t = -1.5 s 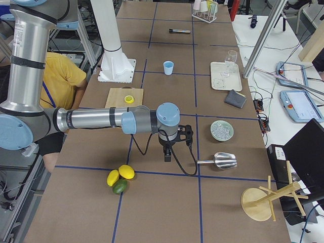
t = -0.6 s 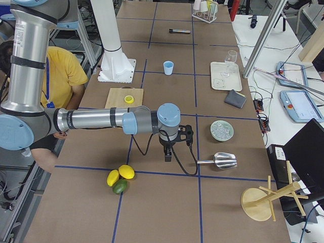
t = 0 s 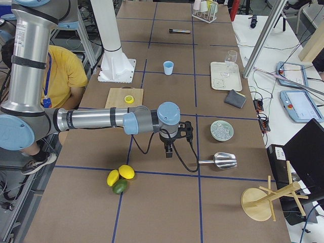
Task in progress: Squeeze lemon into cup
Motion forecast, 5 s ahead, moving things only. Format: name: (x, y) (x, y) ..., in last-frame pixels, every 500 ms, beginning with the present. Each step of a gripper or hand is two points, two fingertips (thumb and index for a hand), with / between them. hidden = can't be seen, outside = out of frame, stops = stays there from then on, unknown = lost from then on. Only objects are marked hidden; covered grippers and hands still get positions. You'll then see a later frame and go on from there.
hand on the left: outside outside (18, 136)/(14, 140) (15, 135)/(11, 139) (10, 134)/(5, 137) outside outside outside outside outside outside
hand on the right: outside outside (31, 142)/(32, 147) (33, 140)/(34, 147) (35, 138)/(37, 147) (37, 140)/(40, 149) (40, 145)/(42, 153) (43, 150)/(44, 156) (43, 150)/(44, 156) (44, 152)/(46, 157) (46, 153)/(48, 158)
robot's right gripper: (167, 137)/(169, 153) (164, 120)/(168, 134) (154, 97)/(155, 109) (138, 85)/(138, 96) (130, 90)/(129, 100) (128, 92)/(127, 102) (127, 94)/(127, 104) (127, 95)/(127, 104) (128, 96)/(127, 105) (129, 96)/(129, 103) (132, 95)/(131, 101)

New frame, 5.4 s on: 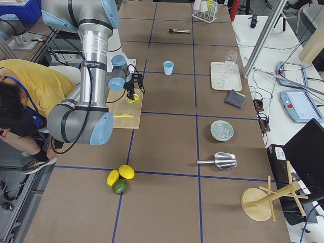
yellow lemon slice: (135, 97) (137, 94) (140, 89) (145, 80) (158, 66) (164, 62) (169, 60) hidden hidden hidden hidden
hand on the right: (48, 154)/(50, 159) (44, 152)/(47, 156) (39, 147)/(41, 151) (34, 136)/(32, 144) (34, 133)/(30, 141) (34, 134)/(31, 141) stops
robot's left gripper: outside outside outside outside outside outside outside outside (189, 5)/(187, 8) (189, 22)/(188, 26) (186, 28)/(185, 32)
robot's right gripper: (134, 95)/(133, 100) (136, 92)/(135, 97) (138, 88)/(137, 94) (143, 78)/(142, 84) (156, 64)/(156, 69) (166, 58)/(166, 63) (168, 58)/(167, 63) (168, 57)/(166, 65) (172, 54)/(170, 64) (174, 58)/(172, 69) (174, 59)/(171, 70)

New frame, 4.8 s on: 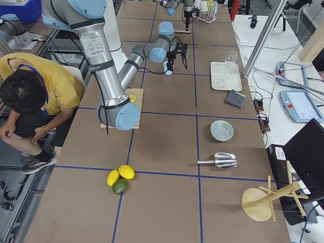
robot's left gripper: (186, 27)/(186, 31) (185, 29)/(184, 33) (185, 29)/(184, 33) (185, 30)/(184, 33) (185, 30)/(185, 33) (184, 31)/(184, 34) (184, 33)/(183, 35) (185, 32)/(184, 33) (187, 29)/(186, 30) (185, 37)/(183, 38) (187, 38)/(184, 39)
robot's right gripper: (174, 59)/(171, 70) (174, 60)/(171, 71) (174, 60)/(171, 71) (174, 60)/(171, 71) (174, 60)/(171, 71) (174, 60)/(171, 71) (174, 59)/(171, 70) (174, 59)/(171, 70) (175, 57)/(173, 68) (180, 62)/(177, 74) (184, 68)/(181, 79)

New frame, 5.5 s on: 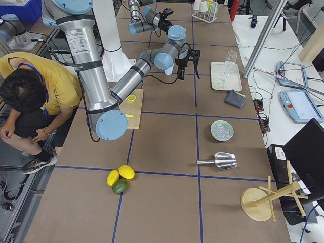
robot's left gripper: (184, 37)/(182, 38) (181, 42)/(179, 44) (179, 47)/(177, 48) (177, 53)/(175, 55) (176, 56)/(174, 58) (175, 57)/(174, 58) (175, 54)/(174, 55) (179, 38)/(177, 39) (187, 34)/(185, 36) (194, 36)/(192, 38) (197, 31)/(195, 33)

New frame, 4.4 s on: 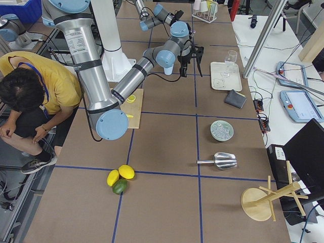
steel muddler with black tip: (187, 37) (185, 33) (184, 29) (181, 27) (177, 28) (174, 29) (174, 30) (174, 31) stops
hand on the right: (35, 134)/(33, 142) (35, 134)/(32, 142) (34, 134)/(30, 142) (34, 135)/(31, 143) (36, 139)/(35, 144) (37, 142)/(39, 146) (44, 146)/(46, 150) (46, 151)/(50, 155) (45, 153)/(50, 157) stops
robot's left gripper: (193, 36)/(191, 38) (197, 32)/(196, 34) (190, 27)/(189, 29) (185, 24)/(184, 26) (180, 28)/(179, 29) (178, 30)/(178, 32) (178, 31)/(178, 33) (178, 32)/(178, 34) stops

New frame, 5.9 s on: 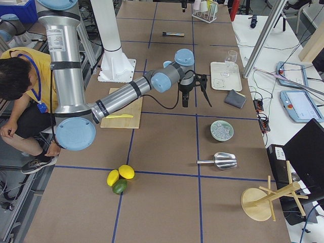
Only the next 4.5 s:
robot's left gripper: (185, 8)/(183, 12) outside/(182, 1) outside outside outside outside outside outside outside outside
robot's right gripper: (186, 94)/(186, 107) (184, 124)/(186, 139) (181, 134)/(184, 150) (181, 134)/(184, 150) (181, 134)/(184, 149) (179, 136)/(182, 151) (176, 144)/(179, 161) stops

